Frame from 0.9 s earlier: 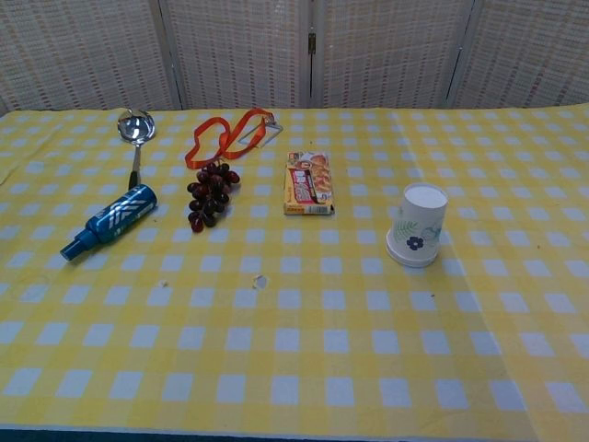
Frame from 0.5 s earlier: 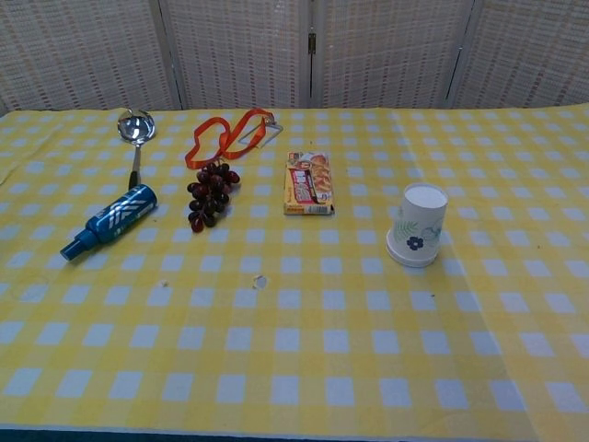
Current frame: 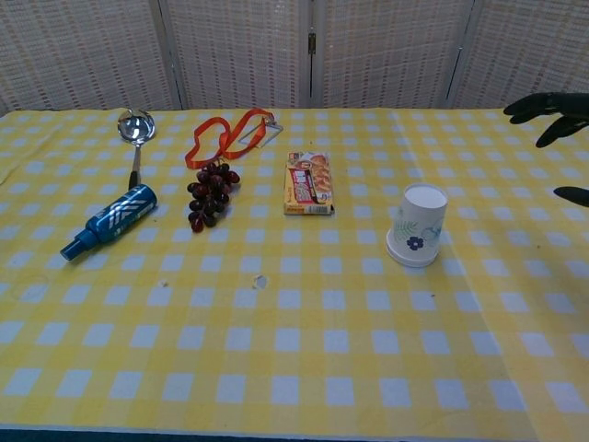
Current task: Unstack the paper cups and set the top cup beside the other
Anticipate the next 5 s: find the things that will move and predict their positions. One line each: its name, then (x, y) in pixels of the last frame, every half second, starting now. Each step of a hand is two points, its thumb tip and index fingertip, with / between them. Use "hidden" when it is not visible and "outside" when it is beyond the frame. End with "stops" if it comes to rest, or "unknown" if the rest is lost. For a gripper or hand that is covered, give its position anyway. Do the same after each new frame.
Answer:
white paper cup with dark blue flower: (418, 222) (418, 222) (418, 222) (418, 222) (418, 222) (418, 213) (431, 179) (472, 139) (483, 188) (486, 222) (481, 227)
black and silver robot hand: (554, 191)/(503, 112) (467, 201)/(422, 152) (453, 213)/(410, 173) (442, 215)/(404, 185) (436, 214)/(403, 189) (437, 203)/(406, 181) (454, 167)/(420, 144) (504, 126)/(467, 99) (510, 178)/(477, 152) (514, 211)/(480, 180) (513, 213)/(475, 175)

